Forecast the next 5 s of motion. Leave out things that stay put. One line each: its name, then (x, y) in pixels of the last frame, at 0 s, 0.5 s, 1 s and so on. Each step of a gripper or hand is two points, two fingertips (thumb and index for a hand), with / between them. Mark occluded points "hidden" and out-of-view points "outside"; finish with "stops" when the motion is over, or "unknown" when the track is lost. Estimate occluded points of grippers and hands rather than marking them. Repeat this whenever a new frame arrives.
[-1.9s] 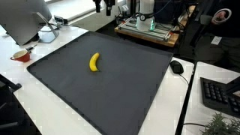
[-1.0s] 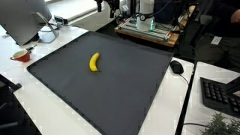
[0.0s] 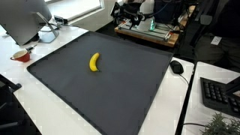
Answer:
human hand: outside outside (237, 31)/(234, 40) (234, 32)/(231, 42) (232, 34)/(228, 44) (229, 36)/(225, 46) (229, 37)/(226, 47) (228, 36)/(225, 45) (231, 35)/(230, 44) (232, 38)/(232, 46) (228, 40)/(227, 48)
gripper: (114, 23)/(128, 28) (116, 31)/(130, 34) (116, 31)/(129, 34) (119, 43)/(130, 42) (111, 54)/(122, 47) (109, 55)/(119, 47) (105, 64)/(114, 55) (101, 69)/(111, 61) (98, 70)/(109, 62) (97, 71)/(108, 64) (93, 71)/(103, 64)

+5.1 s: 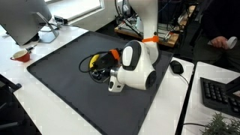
yellow banana: (94, 63) (93, 62) (93, 62) (94, 62) (93, 61) (93, 59) stops
human hand: (226, 40)/(226, 48) (226, 42)/(224, 50) (225, 42)/(223, 51) (226, 41)/(224, 50) (227, 39)/(225, 48) (229, 37)/(226, 47) (230, 36)/(226, 45) (230, 34)/(226, 44) stops
gripper: (92, 71)/(101, 65) (90, 73)/(98, 66) (91, 74)/(98, 68) (93, 73)/(95, 71) (93, 73)/(95, 71) (92, 70)/(94, 69) (92, 68)/(93, 67) stops

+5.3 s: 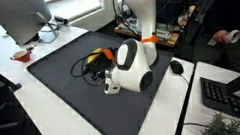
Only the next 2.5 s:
yellow banana: (93, 57) (93, 60) (92, 61) (93, 63) stops
human hand: (228, 34)/(226, 43) (226, 35)/(223, 45) (225, 36)/(222, 46) (225, 36)/(222, 46) (236, 15)/(233, 25) outside
gripper: (92, 69)/(93, 67) (92, 72)/(93, 70) (91, 72)/(93, 71) (92, 73)/(94, 72) (92, 76)/(98, 70) (97, 75)/(107, 64)

